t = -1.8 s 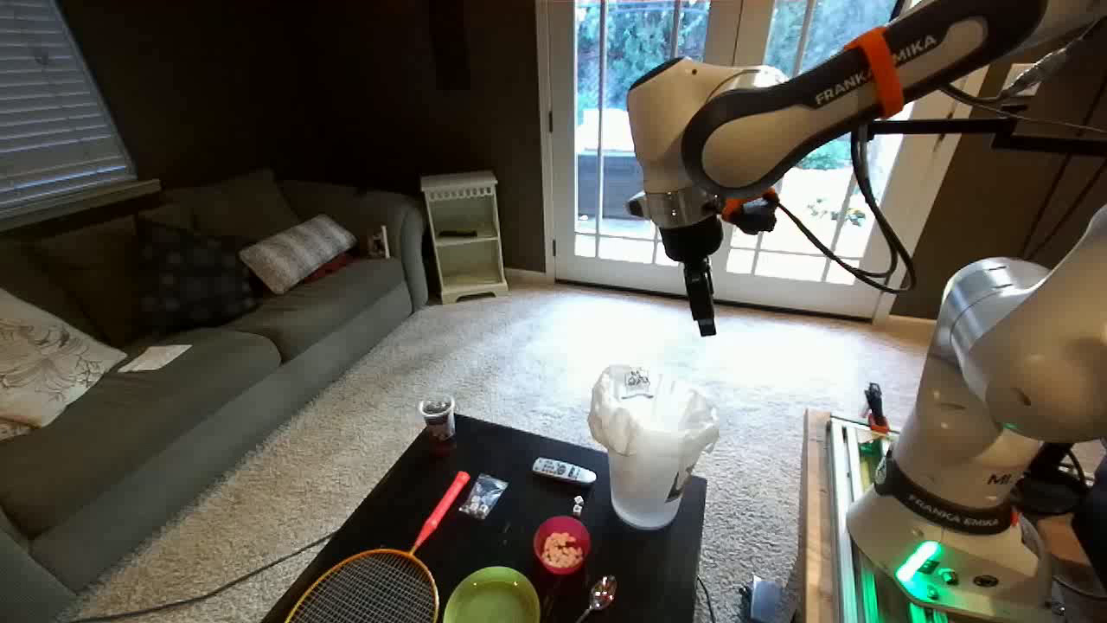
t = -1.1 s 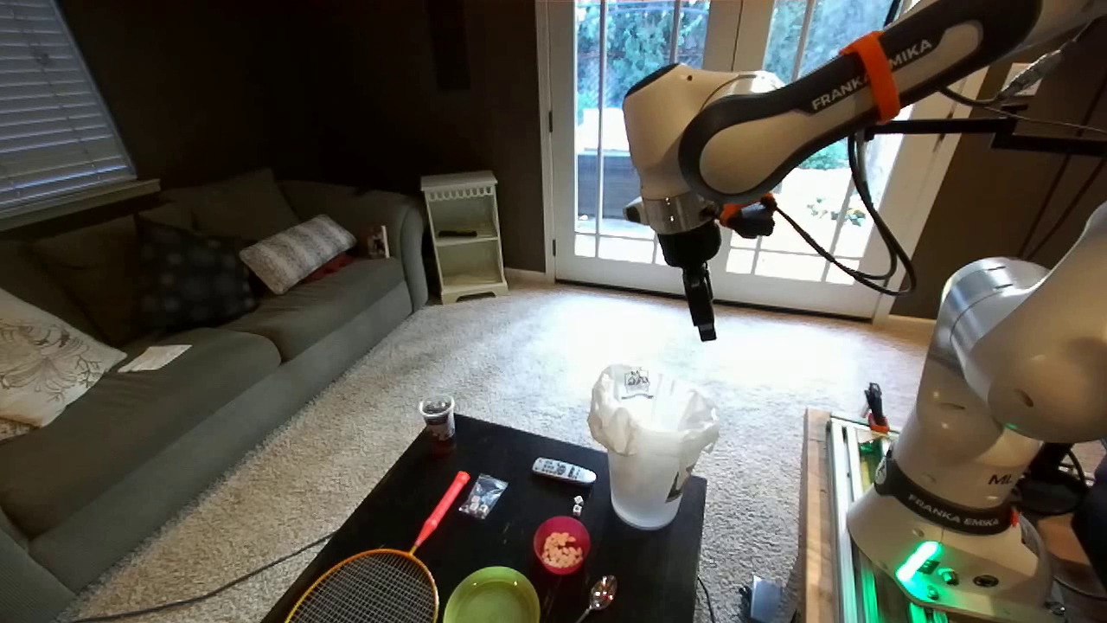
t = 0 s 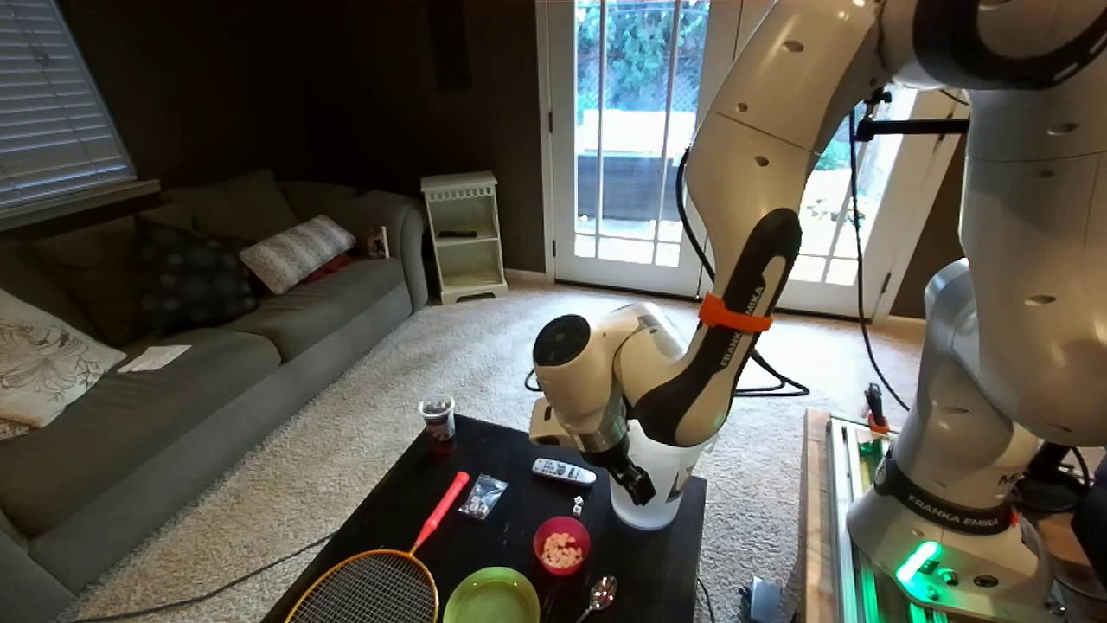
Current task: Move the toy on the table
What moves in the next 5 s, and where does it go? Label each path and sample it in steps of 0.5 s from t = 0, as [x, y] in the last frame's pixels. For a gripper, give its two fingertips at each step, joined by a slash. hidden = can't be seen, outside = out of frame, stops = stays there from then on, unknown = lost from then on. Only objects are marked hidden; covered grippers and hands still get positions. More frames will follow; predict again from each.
gripper: [600, 460]/[637, 496] [595, 510]/[628, 547] [604, 567]/[629, 609] [604, 569]/[626, 612] [605, 617]/outside [600, 621]/outside outside outside outside outside outside

